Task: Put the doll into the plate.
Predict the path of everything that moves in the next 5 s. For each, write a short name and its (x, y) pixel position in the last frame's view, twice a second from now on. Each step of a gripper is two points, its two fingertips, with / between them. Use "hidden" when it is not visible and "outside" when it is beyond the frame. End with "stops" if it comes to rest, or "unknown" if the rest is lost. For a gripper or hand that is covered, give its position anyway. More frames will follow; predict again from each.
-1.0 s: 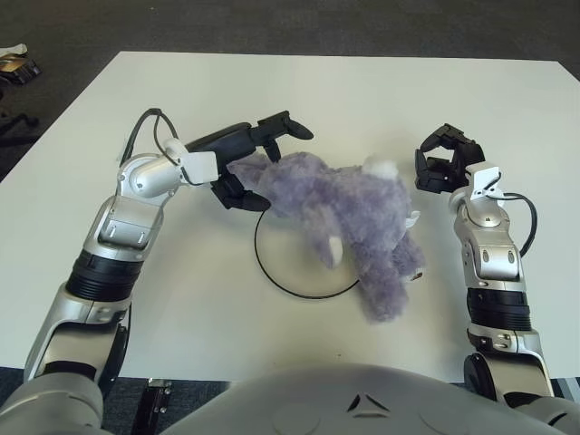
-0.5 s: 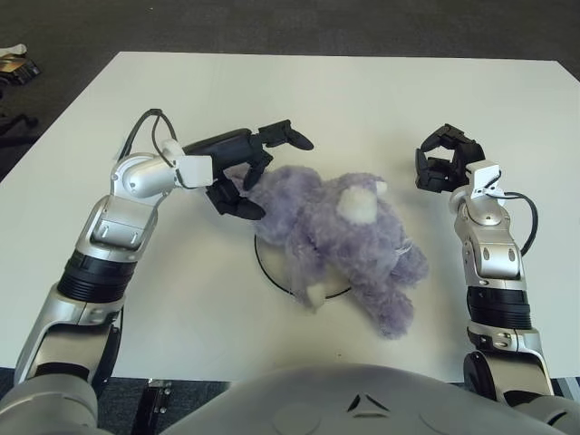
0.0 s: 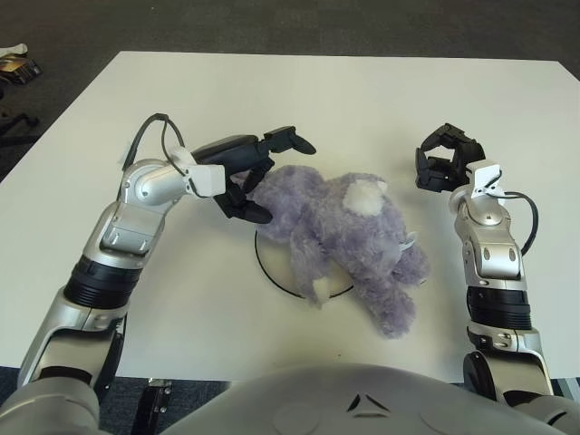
left gripper: (271, 218)/(315, 151) (283, 216)/(319, 156) (287, 212)/(318, 152) (287, 203)/(315, 141) (278, 170)/(303, 119) (269, 138)/(290, 97) (253, 98)/(274, 76) (238, 80)/(257, 72) (237, 94)/(248, 88) (237, 115)/(244, 108) (232, 120)/(236, 115)
right gripper: (418, 150)/(421, 147) (418, 149)/(421, 146) (418, 150)/(421, 147) (418, 151)/(422, 149) (419, 152)/(423, 149) (420, 152)/(424, 150) (422, 152)/(425, 150) (424, 152)/(427, 150) (426, 152)/(429, 150) (427, 151)/(431, 150) (433, 151)/(436, 150)

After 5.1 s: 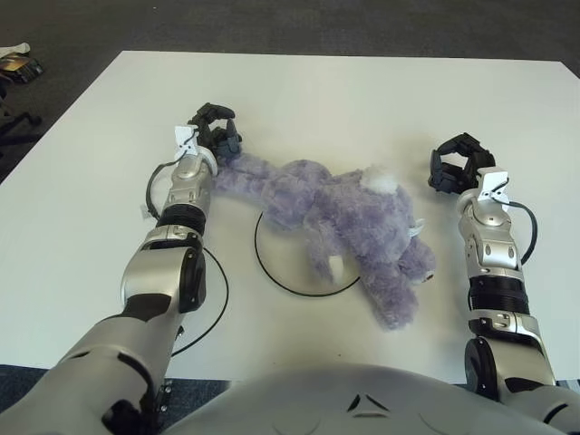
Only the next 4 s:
purple plush bunny: (339, 221) (339, 221) (339, 221) (341, 221) (348, 222) (355, 223) stops
left gripper: (231, 121)/(234, 116) (235, 121)/(238, 116) (231, 126)/(234, 118) (231, 141)/(232, 126) (229, 150)/(231, 134) stops
right gripper: (434, 151)/(438, 150) (435, 151)/(439, 150) (435, 152)/(438, 151) (434, 157)/(438, 156) (435, 161)/(439, 160) (437, 163)/(440, 162) (441, 165)/(444, 164) stops

